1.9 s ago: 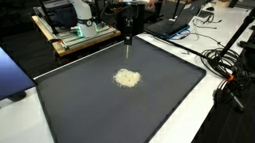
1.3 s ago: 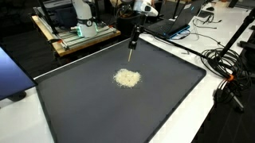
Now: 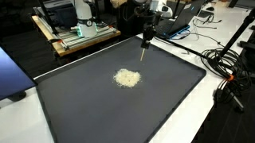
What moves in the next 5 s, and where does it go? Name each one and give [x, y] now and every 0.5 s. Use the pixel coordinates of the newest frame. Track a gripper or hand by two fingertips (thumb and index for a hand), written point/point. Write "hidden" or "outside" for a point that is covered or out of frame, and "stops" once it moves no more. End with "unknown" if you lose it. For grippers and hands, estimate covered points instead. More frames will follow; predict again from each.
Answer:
wooden stick: [143, 52] [144, 57] [146, 62] [145, 66] [142, 69] [138, 73] [134, 73] [129, 66] [126, 62] [125, 63] [124, 65]
hand on the left: outside outside outside [129, 2]/[127, 9] [122, 0]/[121, 5] outside outside outside outside outside outside
gripper: [146, 47]/[145, 47] [152, 50]/[151, 49] [153, 56]/[152, 55] [148, 62]/[148, 61] [144, 65]/[144, 63] [139, 70]/[140, 68] [134, 69]/[134, 67] [128, 61]/[128, 60] [126, 57]/[126, 56] [124, 59]/[125, 57] [123, 60]/[123, 59]

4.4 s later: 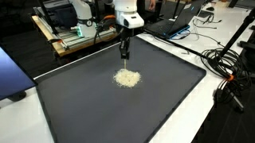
wooden stick: [125, 63] [124, 64] [124, 67] [124, 69] [124, 69] [124, 69] [124, 69] [126, 64] [127, 58] [130, 54] [133, 52]
gripper: [125, 58]/[125, 57] [123, 60]/[123, 58] [123, 63]/[124, 62] [124, 66]/[124, 64] [124, 65]/[124, 64] [124, 65]/[124, 64] [123, 65]/[124, 64] [123, 63]/[124, 62] [124, 56]/[125, 55] [132, 47]/[132, 46] [135, 44]/[135, 43]

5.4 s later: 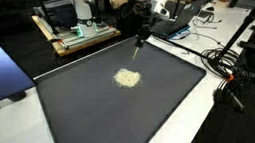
wooden stick: [136, 51] [141, 54] [147, 57] [148, 59] [147, 61] [145, 63] [140, 66] [135, 69] [129, 72] [126, 74] [122, 76]
hand on the left: outside outside outside [139, 0]/[138, 6] [127, 0]/[126, 3] outside outside outside outside outside outside
gripper: [139, 46]/[139, 46] [144, 51]/[143, 51] [150, 52]/[149, 51] [152, 54]/[151, 53] [150, 57]/[150, 56] [148, 58]/[147, 57] [145, 59]/[145, 58] [136, 64]/[136, 62] [130, 68]/[130, 66] [125, 76]/[126, 74] [120, 80]/[121, 78]

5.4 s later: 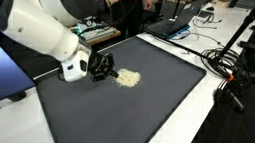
wooden stick: [119, 77] [118, 71] [116, 66] [118, 63] [120, 59] [122, 56] [123, 54] [125, 52] [129, 50] [134, 49] [138, 50]
gripper: [113, 76]/[114, 74] [109, 66]/[110, 64] [110, 63]/[112, 61] [111, 60]/[113, 58] [114, 55]/[115, 54] [119, 51]/[120, 50] [121, 49]/[122, 48] [124, 46]/[124, 46] [130, 44]/[129, 44] [136, 42]/[135, 42] [140, 44]/[139, 44]

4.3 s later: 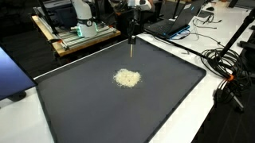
wooden stick: [131, 49] [136, 49] [139, 51] [141, 53] [142, 52] [142, 49] [141, 46] [139, 43] [135, 44] [134, 52] [135, 63]
gripper: [133, 43]/[132, 43] [139, 43]/[138, 43] [142, 46]/[141, 46] [143, 48]/[142, 48] [145, 47]/[144, 47] [144, 44]/[143, 45] [145, 39]/[144, 40] [143, 36]/[142, 36] [137, 37]/[137, 37] [136, 45]/[135, 44] [136, 58]/[136, 57]

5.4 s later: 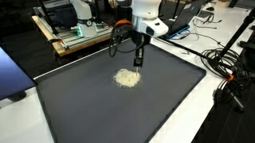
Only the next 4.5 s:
wooden stick: [137, 70] [136, 73] [134, 74] [134, 74] [134, 75] [134, 75] [134, 75] [133, 75] [134, 74] [136, 68]
gripper: [137, 66]/[137, 64] [136, 69]/[136, 67] [135, 70]/[135, 68] [134, 71]/[134, 70] [134, 71]/[134, 70] [134, 71]/[134, 70] [134, 71]/[134, 70] [133, 71]/[133, 70] [134, 69]/[134, 68] [138, 64]/[138, 62]

